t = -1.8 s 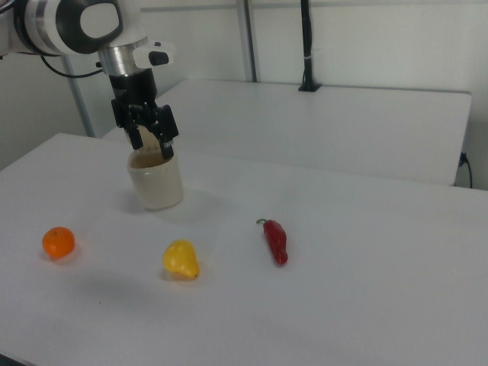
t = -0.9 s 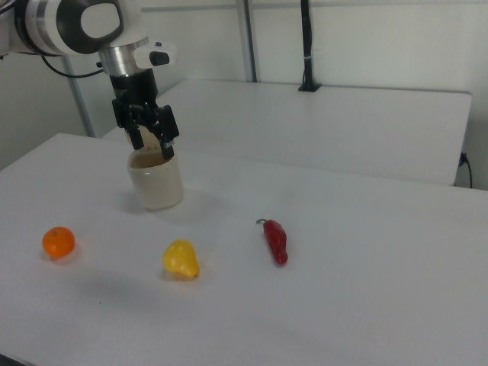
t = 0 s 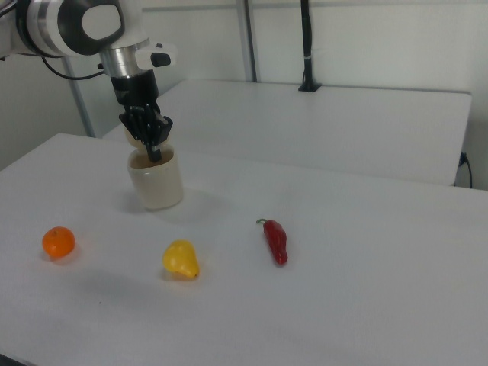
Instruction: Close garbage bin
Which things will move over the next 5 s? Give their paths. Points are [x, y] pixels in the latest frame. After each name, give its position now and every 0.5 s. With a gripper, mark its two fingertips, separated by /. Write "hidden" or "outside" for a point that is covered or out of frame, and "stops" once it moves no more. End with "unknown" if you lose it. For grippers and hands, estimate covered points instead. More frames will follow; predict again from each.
gripper: [157, 159]/[157, 159] [165, 157]/[165, 157] [167, 120]/[167, 120] [156, 98]/[156, 98] [150, 102]/[150, 102] [142, 100]/[141, 100] [141, 105]/[141, 105] [141, 110]/[141, 110] [140, 113]/[140, 113] [138, 105]/[138, 105] [142, 107]/[142, 107]

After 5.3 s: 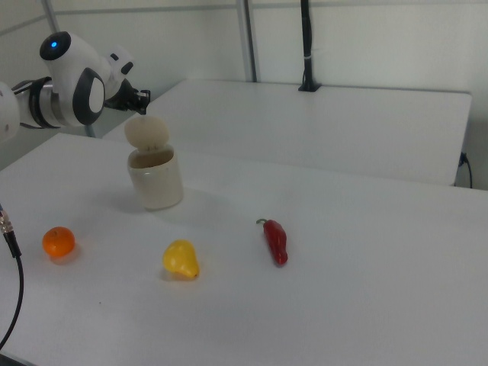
cream garbage bin lid: [147, 133] [147, 136] [149, 144] [150, 151] [150, 154] stops
gripper: [144, 111]/[144, 111] [144, 123]/[144, 124] [144, 136]/[144, 136] [152, 153]/[152, 153] [153, 159]/[152, 159] [153, 162]/[153, 162] [153, 163]/[153, 163] [145, 153]/[145, 153] [145, 144]/[144, 144] [148, 145]/[148, 145] [153, 155]/[150, 155]

